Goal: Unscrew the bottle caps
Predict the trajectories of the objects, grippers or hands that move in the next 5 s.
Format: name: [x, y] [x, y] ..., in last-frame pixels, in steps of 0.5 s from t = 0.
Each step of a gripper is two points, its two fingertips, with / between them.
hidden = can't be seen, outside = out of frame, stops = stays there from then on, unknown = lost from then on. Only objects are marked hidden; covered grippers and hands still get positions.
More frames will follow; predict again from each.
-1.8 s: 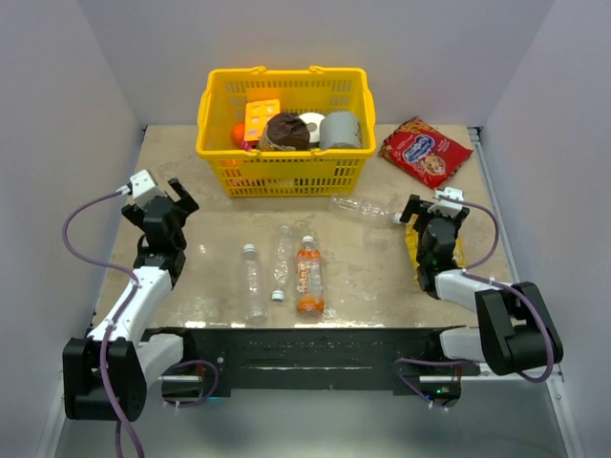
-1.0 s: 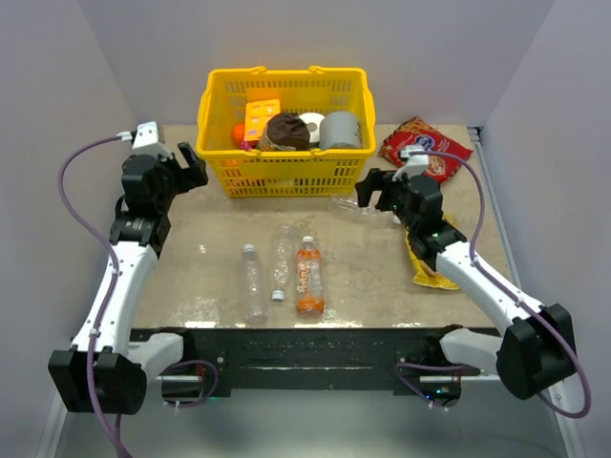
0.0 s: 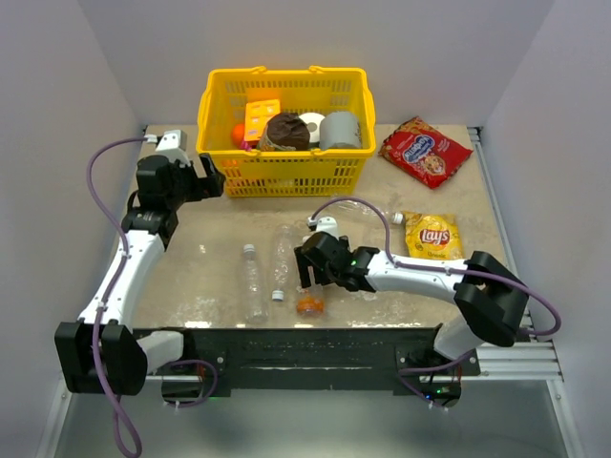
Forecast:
orange drink bottle: [309, 278] [310, 278] [312, 277] [322, 247] [339, 191] [315, 162] [305, 169] [296, 174] [292, 175] [296, 183] [300, 191]
white bottle cap: [307, 239] hidden hidden hidden [339, 140] [314, 107] [300, 115] [289, 123] [289, 128] hidden hidden
robot's left gripper: [192, 180]/[223, 176] [192, 185]/[224, 182] [195, 186]/[227, 184] [203, 182]/[235, 183] [245, 119]/[269, 141] [286, 160]/[295, 184] [310, 182]/[316, 205] [311, 189]/[315, 203] [304, 189]/[310, 198] [311, 203]/[319, 213] [310, 207]/[319, 217]
robot's right gripper: [304, 275]/[333, 267] [293, 268]/[323, 261] [298, 271]/[326, 263] [301, 266]/[323, 259] [322, 178]/[345, 176] [298, 154]/[314, 146] [289, 165]/[300, 153] [278, 173]/[286, 160] [290, 167]/[309, 151] [316, 146]/[341, 138] [316, 154]/[328, 150]

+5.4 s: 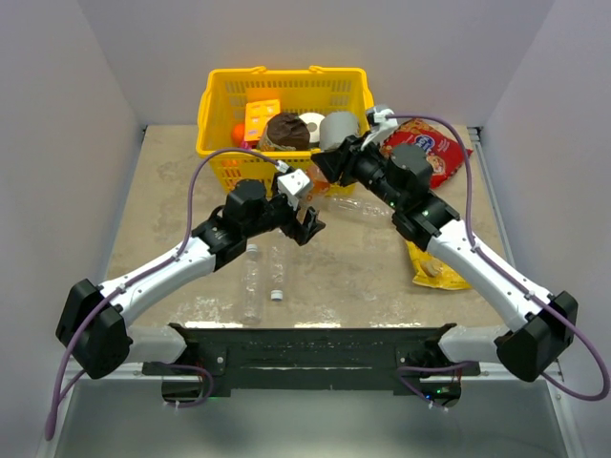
orange drink bottle: [304, 198] [297, 203] [295, 208] [296, 216] [295, 216] [294, 208] [293, 202] [294, 204] [294, 204] [294, 206] [295, 215]
white bottle cap: hidden hidden hidden [303, 177] [303, 173] [304, 167] [305, 162] hidden hidden hidden hidden
robot's left gripper: [304, 200]/[325, 224] [301, 195]/[315, 210] [306, 197]/[315, 210] [314, 212]/[315, 228] [315, 214]/[315, 231] [303, 194]/[313, 209] [299, 194]/[312, 207] [300, 196]/[312, 209] [300, 196]/[313, 209] [301, 197]/[314, 211] [310, 211]/[313, 228]
robot's right gripper: [314, 155]/[323, 152] [299, 162]/[307, 159] [296, 162]/[302, 157] [292, 177]/[294, 169] [297, 181]/[299, 171] [312, 162]/[328, 145] [310, 155]/[333, 148] [302, 159]/[320, 154] [297, 160]/[311, 155] [300, 161]/[308, 158] [301, 176]/[303, 168]

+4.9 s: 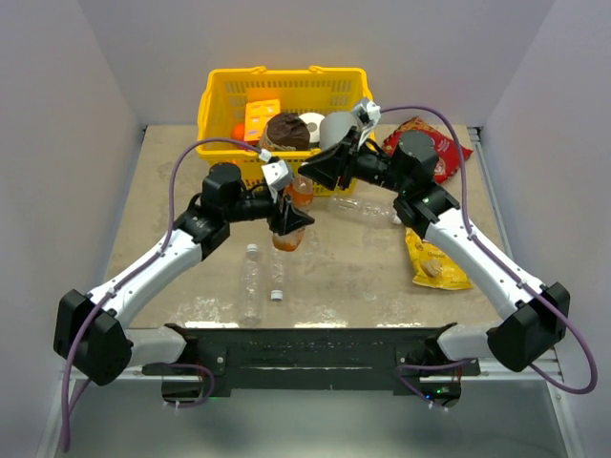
orange drink bottle: [295, 210] [293, 229] [294, 212] [288, 192] [291, 194] [293, 199] [295, 199] [298, 204] [303, 218] [305, 222] [305, 216]
white bottle cap: hidden [307, 187] [306, 172] [296, 151] [301, 153] [306, 157] [306, 157] [308, 162] [310, 177] stops
robot's left gripper: [308, 204]/[314, 219] [314, 226]/[311, 243] [312, 211]/[313, 229] [294, 183]/[305, 196] [299, 188]/[311, 202] [303, 193]/[314, 206] [303, 193]/[315, 207] [307, 196]/[317, 211] [321, 217]/[322, 235] [323, 223]/[322, 241] [319, 208]/[323, 227]
robot's right gripper: [300, 168]/[304, 162] [304, 190]/[304, 180] [314, 182]/[323, 158] [313, 155]/[335, 143] [302, 162]/[319, 155] [300, 160]/[314, 154] [301, 160]/[310, 156] [302, 163]/[309, 158] [306, 185]/[307, 176] [308, 195]/[307, 180] [319, 199]/[320, 173]

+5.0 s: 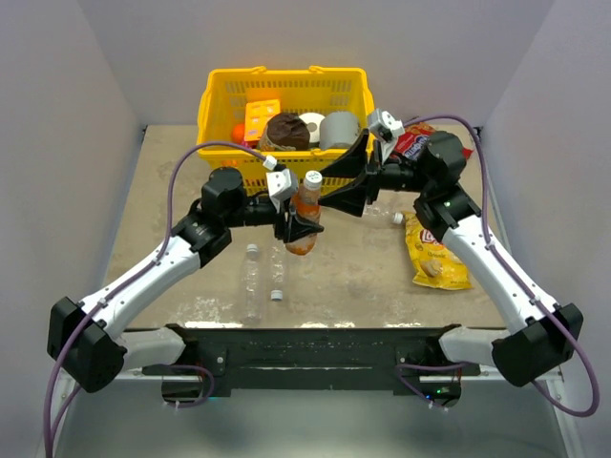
orange drink bottle: [305, 216] [298, 199] [299, 200] [302, 203] [302, 204] [303, 217] [306, 235] [309, 227] [300, 202] stops
white bottle cap: [313, 178] [304, 159] [304, 157] hidden hidden hidden [316, 197] [320, 189] [308, 163] stops
robot's left gripper: [319, 208]/[323, 226] [306, 192]/[316, 207] [306, 193]/[317, 207] [310, 197]/[320, 212] [310, 198]/[320, 213] [320, 220]/[323, 237] [325, 236]/[322, 254] [325, 223]/[327, 242] [308, 196]/[318, 211] stops
robot's right gripper: [319, 199]/[320, 173] [316, 162]/[332, 147] [304, 163]/[320, 152] [300, 161]/[309, 154] [298, 162]/[305, 156] [302, 184]/[303, 175] [307, 202]/[305, 190] [319, 193]/[323, 165] [321, 162]/[338, 148] [305, 167]/[320, 154] [304, 166]/[316, 155]

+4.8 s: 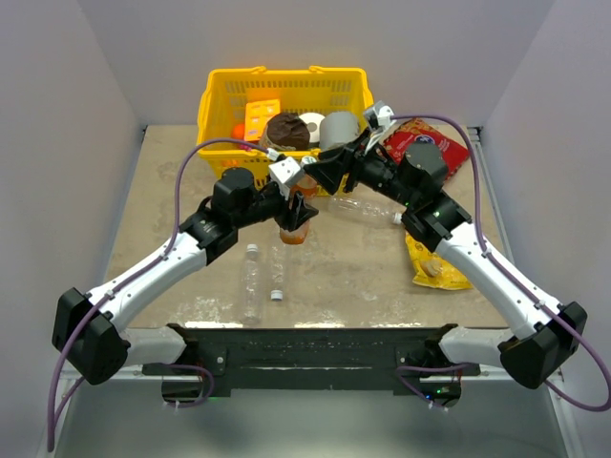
orange drink bottle: [300, 202] [301, 204] [303, 206] [310, 226] [312, 241] [313, 243] [314, 242] [313, 235] [273, 206] [234, 193] [203, 211]
white bottle cap: [308, 162] [310, 163] [311, 164] [317, 184] [322, 199] [324, 202] [325, 201] [325, 190] [318, 182] [312, 177] hidden
robot's left gripper: [307, 196]/[318, 210] [308, 198]/[319, 212] [311, 201]/[321, 215] [327, 223]/[328, 240] [333, 241]/[327, 258] [334, 244]/[327, 262] [335, 244]/[327, 262] [332, 237]/[329, 254] [275, 177]/[289, 188] [228, 183]/[247, 185] [191, 207]/[210, 202]
robot's right gripper: [305, 166]/[318, 154] [302, 167]/[313, 158] [304, 166]/[311, 160] [310, 186]/[310, 176] [318, 203]/[315, 192] [321, 208]/[317, 196] [322, 208]/[318, 195] [323, 197]/[320, 184] [329, 163]/[334, 153] [286, 196]/[293, 189] [250, 219]/[258, 213]

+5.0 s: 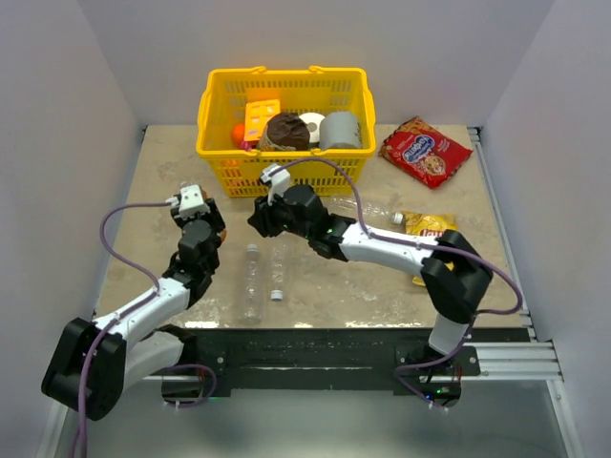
orange drink bottle: [202, 211] [201, 211] [202, 210] [202, 209] [225, 216] [249, 217] [255, 220] [256, 219] [268, 193] [250, 194] [223, 215]
robot's left gripper: [191, 207]/[210, 202] [187, 204]/[205, 198] [188, 202]/[206, 197] [189, 200]/[207, 195] [215, 202]/[233, 204] [252, 205]/[266, 214] [260, 209]/[273, 219] [260, 210]/[273, 220] [248, 190]/[275, 206] [149, 177]/[187, 172] [128, 189]/[166, 177]
robot's right gripper: [250, 219]/[258, 213] [233, 218]/[240, 213] [235, 228]/[244, 223] [231, 229]/[247, 220] [242, 197]/[260, 188] [248, 187]/[262, 175] [244, 192]/[257, 179] [246, 194]/[250, 191] [257, 172]/[266, 166] [250, 167]/[259, 161] [208, 199]/[215, 192]

